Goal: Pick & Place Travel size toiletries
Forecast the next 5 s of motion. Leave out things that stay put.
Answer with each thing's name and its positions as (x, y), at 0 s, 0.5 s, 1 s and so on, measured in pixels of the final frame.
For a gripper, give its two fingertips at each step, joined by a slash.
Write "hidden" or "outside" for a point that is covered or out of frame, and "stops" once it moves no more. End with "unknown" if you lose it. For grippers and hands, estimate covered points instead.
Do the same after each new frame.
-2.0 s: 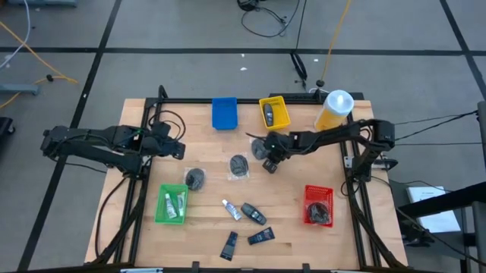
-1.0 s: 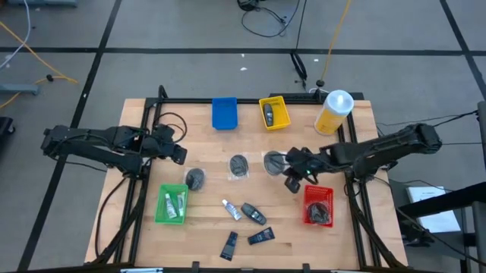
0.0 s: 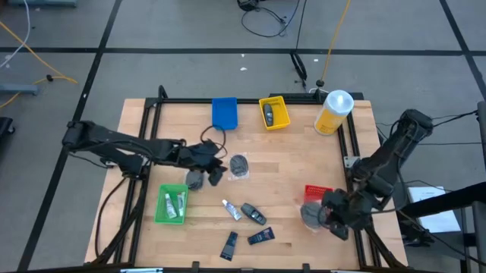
round grey pad in clear wrapper: (312, 215) (323, 206) (320, 210) (318, 209) stops
small white toothpaste tube: (232, 210) (232, 210) (232, 210) (232, 210) (232, 210) (228, 210) (224, 209) (219, 209) (198, 204) (178, 208) (169, 201)
robot's left gripper: (224, 164)/(228, 169) (229, 182)/(231, 189) (227, 202)/(226, 210) (229, 202)/(227, 210) (226, 199)/(223, 207) (226, 202)/(224, 207) (217, 213)/(216, 215) (211, 212)/(211, 214) (190, 210)/(191, 212) (171, 215)/(173, 216) (163, 207)/(166, 208)
robot's right gripper: (326, 225)/(326, 225) (335, 215)/(335, 215) (330, 219)/(331, 219) (327, 222)/(330, 218) (325, 214)/(327, 212) (324, 212)/(326, 210) (321, 208)/(323, 205) (313, 205)/(315, 202) (298, 196)/(299, 193) (291, 188)/(291, 185) (278, 198)/(278, 194)

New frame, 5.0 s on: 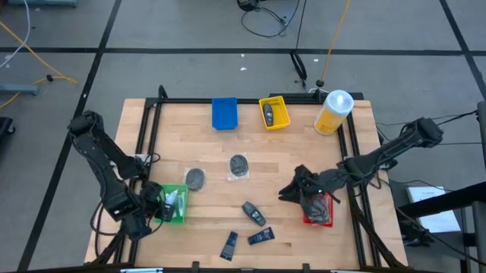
robot's left gripper: (163, 207)/(166, 208) (162, 205)/(170, 207) (168, 195)/(176, 199) (176, 172)/(183, 177) (178, 162)/(186, 168) (182, 164)/(190, 169) stops
robot's right gripper: (278, 198)/(278, 194) (265, 196)/(265, 191) (265, 185)/(265, 180) (264, 198)/(265, 193) (262, 207)/(263, 203) (261, 225)/(263, 216) (254, 242)/(251, 230) (254, 217)/(255, 208) (256, 212)/(257, 208) (255, 225)/(256, 220) (246, 226)/(247, 212)

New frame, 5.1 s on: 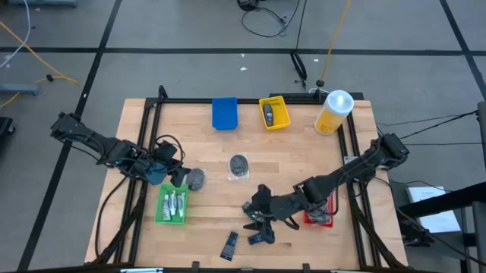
robot's right gripper: (243, 226)/(244, 212) (249, 228)/(251, 219) (252, 212)/(254, 207) (250, 224)/(255, 218) (245, 231)/(250, 225) (242, 231)/(246, 225) (253, 227)/(257, 220) (256, 222)/(259, 216) (256, 223)/(263, 213) (257, 217)/(264, 210) (260, 210)/(265, 203)

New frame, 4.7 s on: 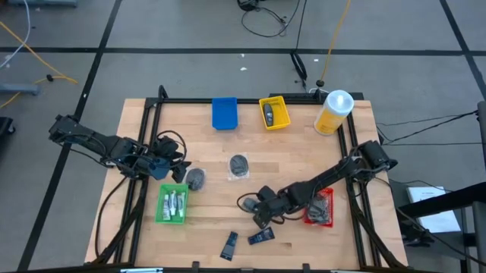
small dark grey bottle: (254, 208) (256, 203) (257, 199) (257, 197) (255, 187) (256, 156) (266, 123) (274, 106) hidden (278, 113) (278, 114)
robot's left gripper: (184, 155)/(191, 163) (184, 155)/(191, 163) (184, 155)/(191, 163) (184, 159)/(190, 167) (183, 163)/(189, 172) (184, 156)/(190, 164) (183, 137)/(191, 144) (194, 118)/(200, 126) (201, 112)/(208, 120) (202, 105)/(209, 113) (204, 106)/(211, 114)
robot's right gripper: (260, 213)/(266, 207) (261, 207)/(265, 202) (264, 205)/(267, 202) (261, 206)/(264, 203) (257, 201)/(260, 198) (255, 166)/(259, 164) (262, 127)/(266, 126) (273, 115)/(276, 115) (278, 116)/(282, 116) (275, 115)/(278, 115) (274, 115)/(279, 115)

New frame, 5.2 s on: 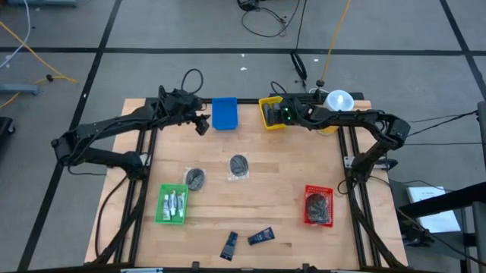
round grey pad in clear wrapper: (238, 165) (238, 165) (238, 165) (239, 165) (239, 166) (240, 166) (242, 167) (246, 169) (245, 172) (243, 177) (240, 183)
robot's left gripper: (203, 108)/(210, 116) (204, 122)/(209, 130) (200, 146)/(204, 155) (216, 153)/(218, 163) (227, 155)/(222, 165) (230, 156)/(226, 166) (231, 161)/(227, 169) (232, 167)/(232, 168) (234, 169)/(234, 169) (234, 170)/(234, 170) (231, 178)/(231, 178)
robot's right gripper: (273, 115)/(279, 115) (267, 111)/(272, 110) (258, 126)/(262, 124) (252, 152)/(255, 149) (253, 165)/(256, 162) (253, 162)/(256, 159) (253, 159)/(256, 156) (253, 159)/(255, 156) (254, 164)/(256, 162) (257, 180)/(258, 178) (265, 200)/(266, 198)

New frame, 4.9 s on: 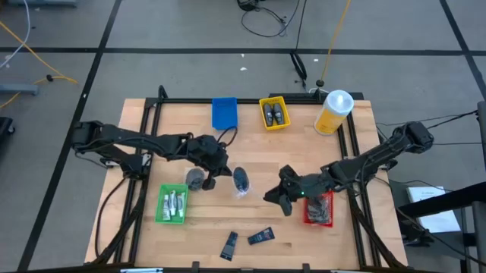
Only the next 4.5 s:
round grey pad in clear wrapper: (241, 180) (240, 189) (246, 179) (251, 163) (254, 144) (257, 136) (257, 131) (259, 125) (260, 121) (260, 117)
robot's left gripper: (232, 176)/(232, 176) (230, 185)/(230, 185) (235, 181)/(235, 181) (242, 156)/(242, 156) (245, 139)/(245, 139) (247, 133)/(247, 133) (248, 128)/(248, 128) (247, 122)/(247, 122) (246, 117)/(246, 117) (245, 112)/(245, 114)
robot's right gripper: (264, 198)/(264, 195) (274, 201)/(274, 199) (273, 194)/(273, 193) (269, 177)/(269, 177) (267, 160)/(267, 162) (267, 145)/(267, 147) (267, 135)/(266, 136) (265, 131)/(264, 132) (264, 129)/(264, 129) (264, 125)/(264, 125)

